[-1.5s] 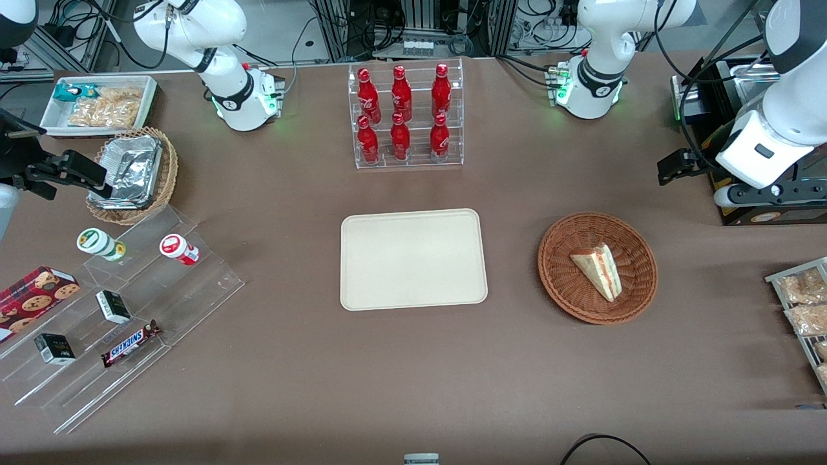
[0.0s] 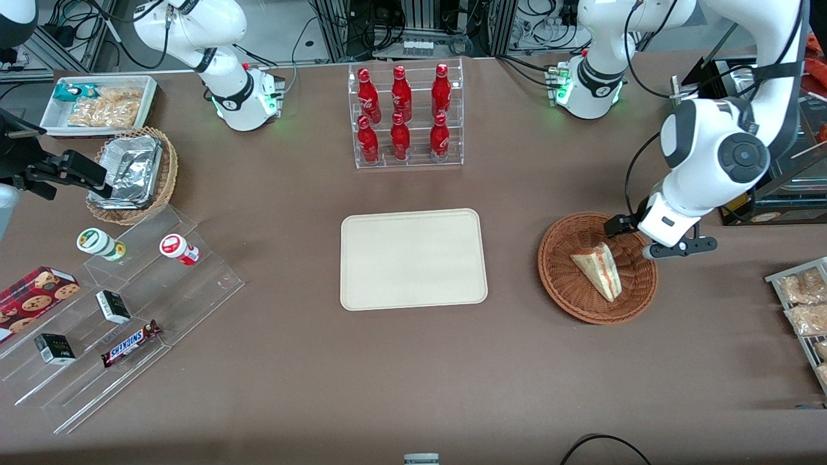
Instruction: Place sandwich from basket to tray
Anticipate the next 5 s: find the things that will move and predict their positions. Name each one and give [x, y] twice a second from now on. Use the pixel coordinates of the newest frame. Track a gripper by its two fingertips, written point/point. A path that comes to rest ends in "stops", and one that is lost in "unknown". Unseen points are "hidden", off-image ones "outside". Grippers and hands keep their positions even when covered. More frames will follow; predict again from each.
triangular sandwich: [598, 271] [598, 271] [598, 271] [598, 271] [570, 269] [537, 266] [503, 263] [452, 261] [419, 259] stops
gripper: [611, 235]/[649, 230] [597, 251]/[627, 234] [592, 265]/[613, 241] [588, 266]/[605, 247] [593, 262]/[597, 257] [573, 249]/[579, 248] [504, 241]/[510, 240] [444, 243]/[449, 242] [412, 240]/[417, 239] [403, 243]/[420, 238] [395, 240]/[429, 231]

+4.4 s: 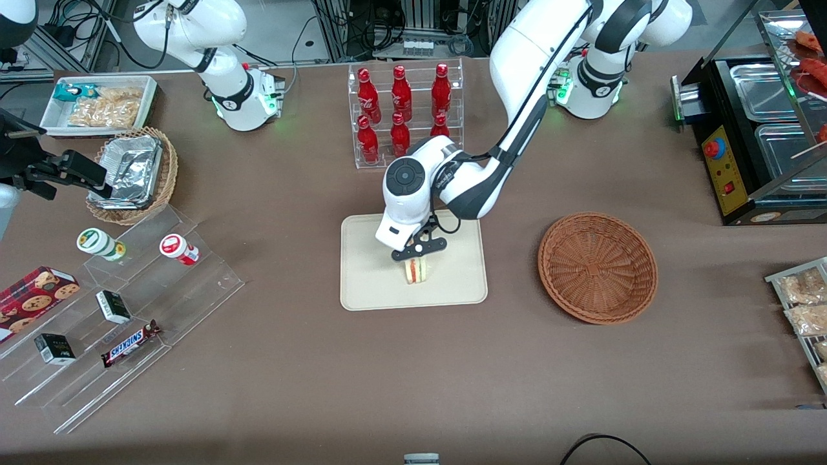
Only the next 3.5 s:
gripper: [408, 241]/[417, 238] [391, 243]/[424, 235] [430, 242]/[465, 229] [499, 258]/[537, 245] [553, 249]/[594, 239] [595, 222]/[639, 216] [623, 198]/[670, 196] [656, 176]/[707, 175]

